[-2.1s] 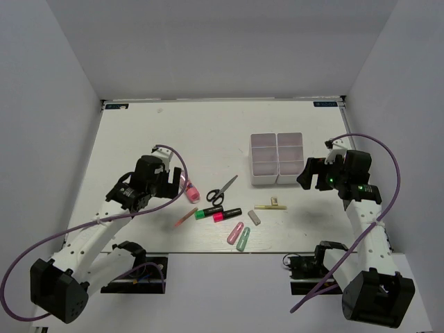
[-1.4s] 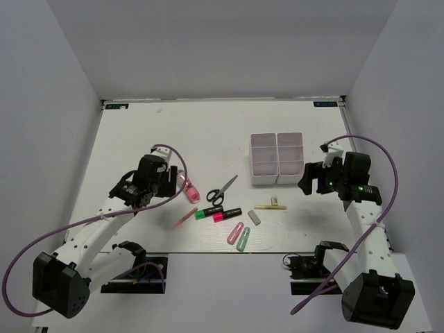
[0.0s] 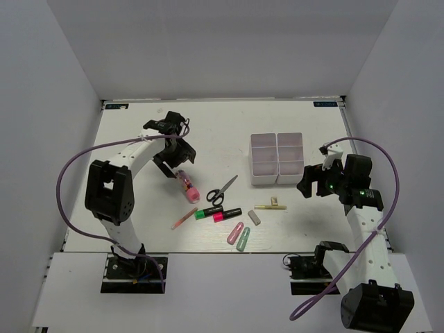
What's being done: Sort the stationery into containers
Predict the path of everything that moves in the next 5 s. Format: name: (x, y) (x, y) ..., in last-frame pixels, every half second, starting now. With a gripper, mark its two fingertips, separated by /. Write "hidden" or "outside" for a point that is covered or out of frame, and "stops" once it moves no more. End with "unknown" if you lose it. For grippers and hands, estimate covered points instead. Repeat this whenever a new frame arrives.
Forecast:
clear tube with pink cap: (188, 187) (188, 187) (188, 187) (188, 187) (188, 187) (192, 178) (213, 158) (250, 144) (268, 119) (266, 124) (263, 130)
robot's left gripper: (176, 176)/(191, 163) (174, 185)/(190, 172) (176, 186)/(191, 175) (177, 185)/(190, 176) (178, 184)/(189, 178) (182, 176)/(193, 170) (205, 151)/(218, 149) (250, 128)/(263, 132) (269, 105)/(279, 112) (264, 113)/(273, 120) (264, 118)/(272, 125)
robot's right gripper: (298, 185)/(317, 180) (299, 185)/(318, 180) (299, 185)/(319, 180) (299, 185)/(319, 180) (300, 185)/(320, 180) (301, 185)/(321, 180) (301, 185)/(321, 180) (309, 183)/(311, 182) (307, 184)/(313, 182) stops

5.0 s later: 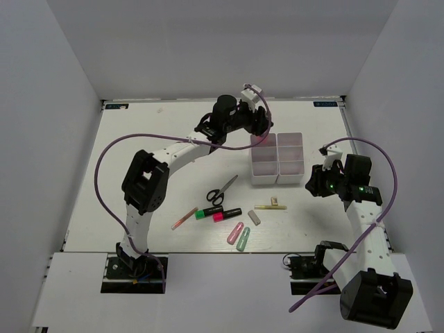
clear tube with pink cap: (263, 130) (262, 135) hidden hidden (262, 139) stops
robot's left gripper: (264, 117)/(273, 124) (264, 121)/(272, 130) (263, 128)/(271, 137) (264, 125)/(277, 141) (242, 128)/(242, 128) (185, 195)/(190, 196) (197, 189)/(202, 190) (208, 195)/(214, 197) (200, 187)/(206, 189) (202, 188)/(207, 190) (203, 192)/(208, 194)
robot's right gripper: (306, 185)/(313, 184) (306, 186)/(313, 184) (306, 186)/(313, 184) (306, 185)/(313, 184) (301, 187)/(301, 187) (281, 197)/(284, 189) (281, 198)/(285, 190) stops

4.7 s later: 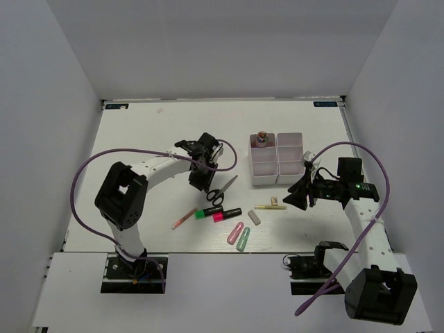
black-handled scissors: (221, 191) (221, 191) (221, 191) (221, 191) (221, 191) (221, 192) (221, 190) (224, 171) (238, 153) hidden (259, 138)
robot's left gripper: (203, 190)/(208, 192) (203, 192)/(208, 194) (206, 189)/(211, 191) (205, 190)/(210, 193) (205, 193)/(210, 196) (207, 195)/(208, 196) (208, 196)/(208, 196) (211, 178)/(211, 178) (223, 156)/(223, 156) (226, 148)/(226, 148) (254, 128)/(254, 128)
robot's right gripper: (283, 199)/(287, 190) (283, 199)/(287, 191) (283, 199)/(288, 191) (284, 199)/(288, 191) (284, 199)/(289, 190) (285, 198)/(289, 190) (285, 198)/(289, 190) (285, 198)/(290, 189) (285, 199)/(290, 189) (289, 196)/(295, 187) (319, 179)/(326, 178)

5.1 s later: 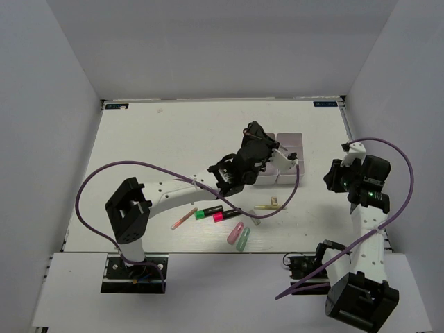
black-handled scissors: (259, 138) (258, 138) (252, 141) (249, 144) (248, 147) (248, 149) (248, 151) (248, 151) (249, 151) (252, 152) (253, 152)
robot's left gripper: (255, 123)/(255, 123) (254, 123)/(254, 123) (248, 128)/(248, 128) (246, 131)/(246, 131) (245, 134)/(245, 134) (245, 138)/(245, 138) (246, 138)/(246, 139) (248, 136)/(245, 142) (252, 135)/(249, 142) (256, 135)/(252, 143) (261, 139)/(256, 147)
robot's right gripper: (325, 177)/(330, 177) (338, 174)/(338, 174) (339, 173)/(339, 173) (340, 173)/(340, 173) (342, 174)/(342, 174) stops

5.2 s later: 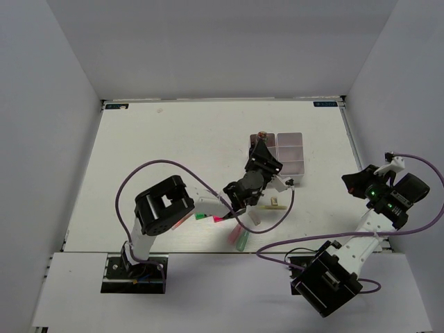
black highlighter with green cap: (209, 212) hidden (209, 212) (209, 212) (209, 212) (209, 212) (209, 212) (208, 211) (196, 199) stops
robot's left gripper: (263, 140)/(259, 147) (276, 137)/(272, 146) (198, 117)/(202, 120) (174, 185)/(192, 197) (166, 190)/(184, 198) (152, 186)/(172, 187) (149, 185)/(169, 185) (147, 185)/(168, 185) (145, 184)/(166, 184) (145, 185)/(166, 184) (146, 188)/(167, 187)
robot's right gripper: (344, 175)/(344, 175) (339, 175)/(347, 178) (334, 175)/(334, 175) (305, 181)/(307, 177) (263, 183)/(260, 171) (256, 209)/(254, 202) (241, 213)/(239, 204) (235, 215)/(233, 205) (230, 211)/(230, 211) (239, 213)/(238, 209) (256, 178)/(255, 173)

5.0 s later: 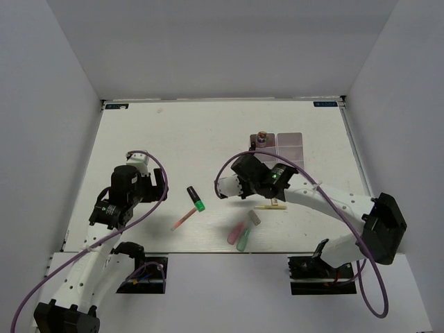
black highlighter with pink cap: hidden hidden hidden hidden (295, 138) (295, 141) (294, 141) (293, 141) (293, 142) hidden (286, 144)
robot's left gripper: (146, 188)/(167, 187) (147, 188)/(167, 187) (147, 188)/(167, 187) (147, 188)/(168, 187) (147, 188)/(168, 187) (147, 188)/(168, 187) (147, 188)/(168, 187) (147, 188)/(168, 187) (147, 188)/(168, 187) (147, 188)/(168, 187) (167, 191)/(171, 191)
robot's right gripper: (256, 178)/(255, 173) (284, 151)/(284, 146) (300, 138)/(300, 133) (306, 132)/(306, 127) (306, 133)/(306, 129) (306, 141)/(306, 137) (303, 139)/(303, 135) (301, 142)/(301, 137) (301, 143)/(301, 137) (300, 146)/(301, 135) (288, 163)/(297, 142)

